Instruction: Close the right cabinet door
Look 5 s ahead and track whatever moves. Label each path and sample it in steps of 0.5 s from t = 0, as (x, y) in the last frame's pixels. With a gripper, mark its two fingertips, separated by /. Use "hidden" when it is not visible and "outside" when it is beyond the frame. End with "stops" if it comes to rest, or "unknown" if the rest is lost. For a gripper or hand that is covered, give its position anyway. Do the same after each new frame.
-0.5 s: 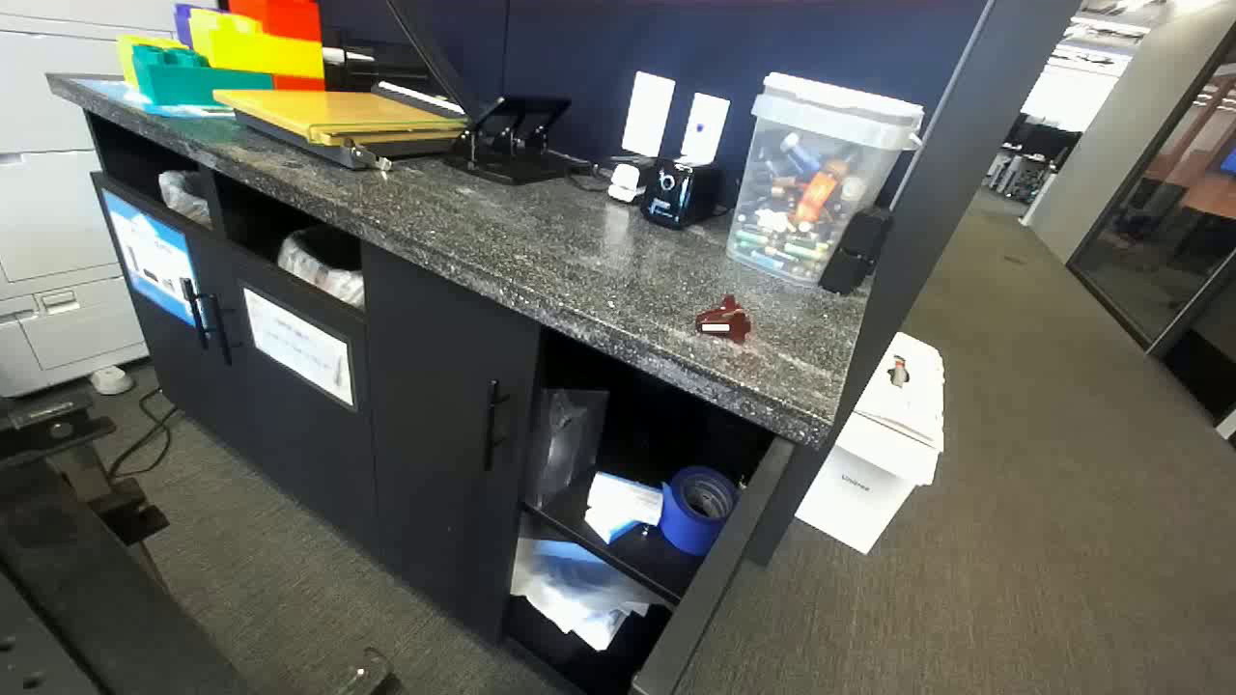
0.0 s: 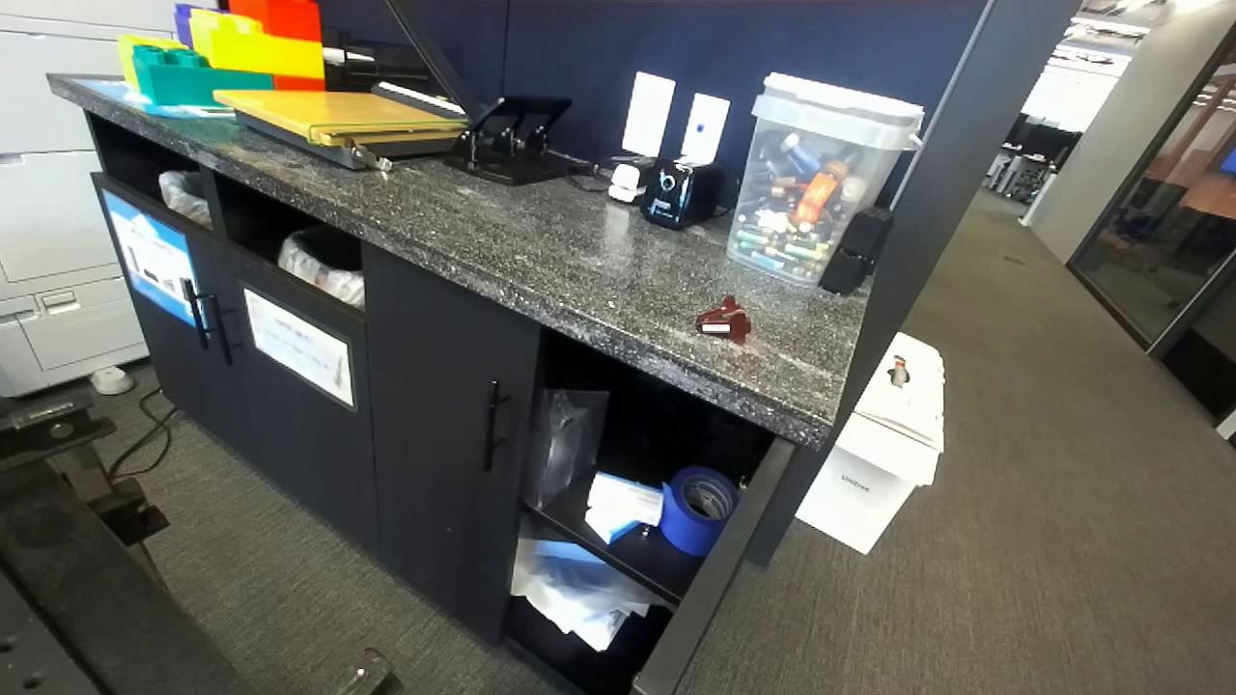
dark cabinet door: (711, 583) (711, 583) (711, 583) (711, 583) (711, 583) (711, 583) (648, 585) (607, 566) (614, 543) (626, 529) (637, 517)
black two-finger gripper: outside outside (870, 304)/(1230, 371) (947, 518)/(1181, 626) (848, 633)/(1004, 693) (823, 675)/(972, 693) (712, 643)/(836, 685) (624, 564)/(720, 616) (587, 489)/(670, 532) (578, 434)/(656, 472) (570, 400)/(645, 434)

